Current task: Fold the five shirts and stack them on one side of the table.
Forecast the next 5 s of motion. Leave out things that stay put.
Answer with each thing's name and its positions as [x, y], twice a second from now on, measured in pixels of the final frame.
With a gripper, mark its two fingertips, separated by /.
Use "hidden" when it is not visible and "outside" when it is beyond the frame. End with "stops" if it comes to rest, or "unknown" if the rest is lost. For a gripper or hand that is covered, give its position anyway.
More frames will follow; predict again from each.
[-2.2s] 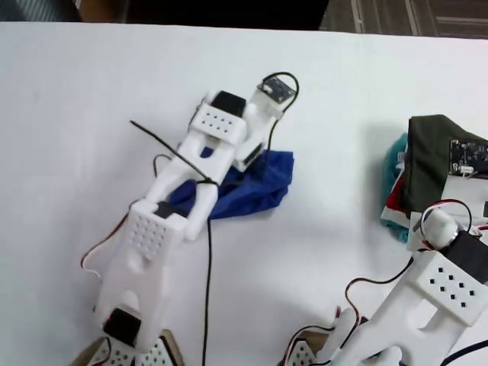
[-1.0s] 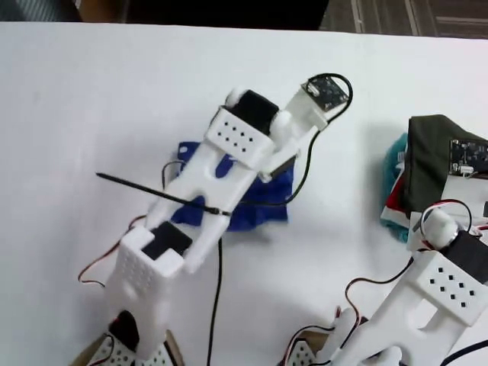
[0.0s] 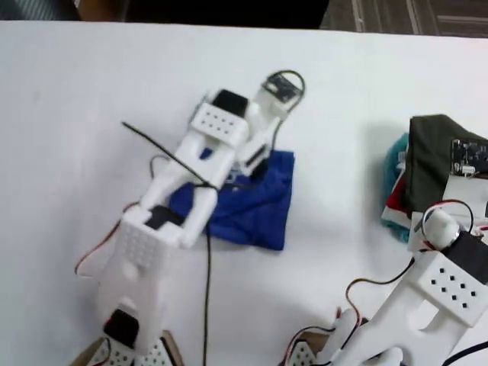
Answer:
left gripper: [255, 179]/[242, 172] [278, 190]/[264, 181] [265, 185]/[252, 178] [281, 221]/[268, 211] [268, 210]/[255, 201] [248, 207]/[235, 199] [225, 171]/[211, 166] [204, 159]/[190, 155] [171, 156]/[156, 153] [138, 152]/[123, 152] [110, 150]/[94, 152]
right gripper: [430, 237]/[442, 243] [429, 237]/[441, 243] [429, 237]/[441, 243] [435, 237]/[448, 243] [448, 245]/[460, 252] [446, 244]/[458, 252] [424, 241]/[437, 247] [358, 237]/[374, 239] [332, 206]/[351, 204] [306, 175]/[328, 169] [277, 152]/[301, 142]

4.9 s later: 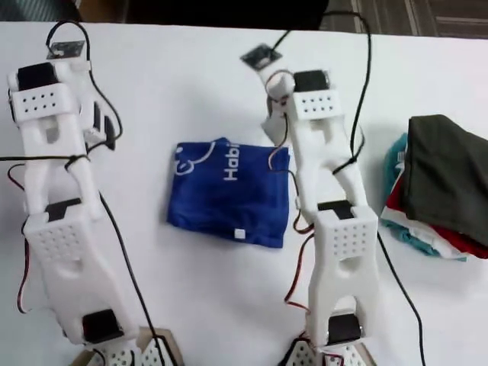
blue shirt with white print: [230, 193] [230, 193] [230, 194] [230, 196] [231, 201] [232, 201] [233, 201] [233, 202] [234, 205] [235, 204] [252, 194]
left gripper: [112, 149]/[96, 151] [100, 151]/[84, 154] [99, 158]/[83, 160] [101, 162]/[85, 165] [101, 162]/[85, 165] [100, 161]/[84, 164] [100, 161]/[84, 163] [101, 161]/[85, 163] [101, 161]/[85, 163] [101, 161]/[85, 163] [98, 155]/[82, 158]
right gripper: [285, 150]/[310, 142] [245, 160]/[266, 144] [237, 168]/[255, 151] [239, 175]/[252, 162] [242, 183]/[254, 170] [242, 170]/[260, 155] [237, 165]/[256, 149] [236, 173]/[249, 161] [240, 178]/[247, 171] [242, 177]/[249, 171] [266, 163]/[272, 158]

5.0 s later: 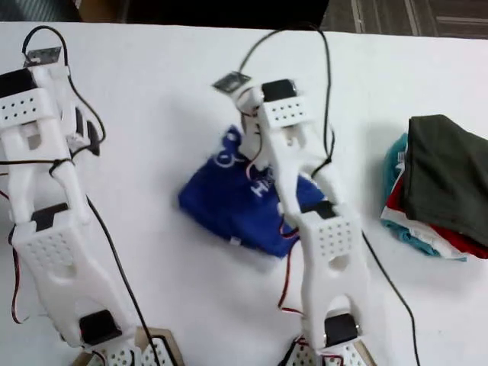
blue shirt with white print: [252, 194] [281, 194] [315, 183] [352, 176] [380, 164] [423, 157] [454, 144] [453, 165] [452, 182] [454, 183] [459, 184]
left gripper: [98, 155]/[82, 158] [104, 153]/[88, 156] [125, 151]/[109, 152] [125, 151]/[109, 152] [125, 151]/[109, 152] [128, 151]/[112, 151] [140, 150]/[124, 150] stops
right gripper: [266, 163]/[272, 158] [307, 159]/[313, 155] [343, 141]/[349, 139] [375, 140]/[382, 138] [400, 133]/[407, 133] [446, 131]/[453, 132] [480, 123]/[486, 125] outside outside outside outside

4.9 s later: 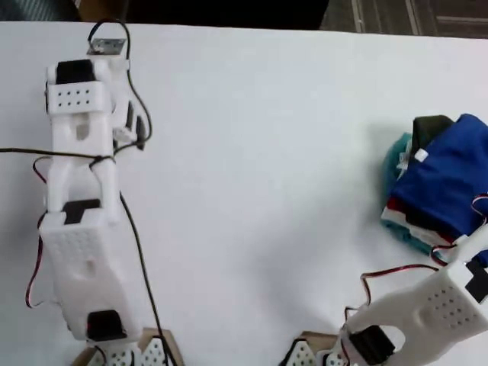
blue shirt with white print: [459, 185] [458, 184] [458, 184] [457, 184] [455, 183] [452, 182] [450, 179] [454, 175] stops
left gripper: [142, 149]/[126, 149] [144, 150]/[128, 149] [147, 150]/[131, 149] [148, 151]/[132, 150] [145, 151]/[129, 151] [144, 151]/[127, 151] [143, 151]/[127, 151] [142, 139]/[125, 138] [136, 161]/[117, 158] [119, 223]/[103, 220] [120, 244]/[104, 242]
right gripper: outside outside outside [470, 143]/[481, 145] [465, 142]/[475, 145] [457, 140]/[467, 142] [450, 137]/[461, 140] outside [403, 158]/[415, 159] [337, 221]/[350, 220] [326, 263]/[338, 262]

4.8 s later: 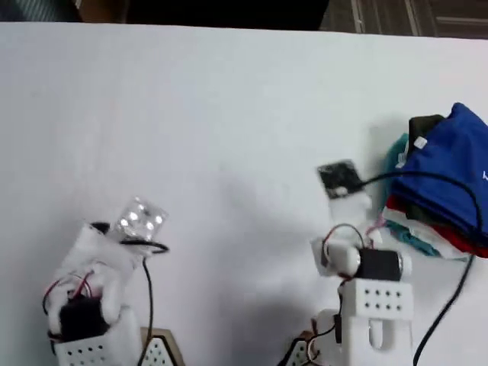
left gripper: [108, 224]/[94, 225] [138, 273]/[120, 267] [154, 268]/[131, 265] [165, 270]/[142, 265] [161, 268]/[138, 265] stops
right gripper: [329, 257]/[341, 256] [323, 273]/[335, 271] [326, 255]/[335, 255] [313, 255]/[323, 253] stops

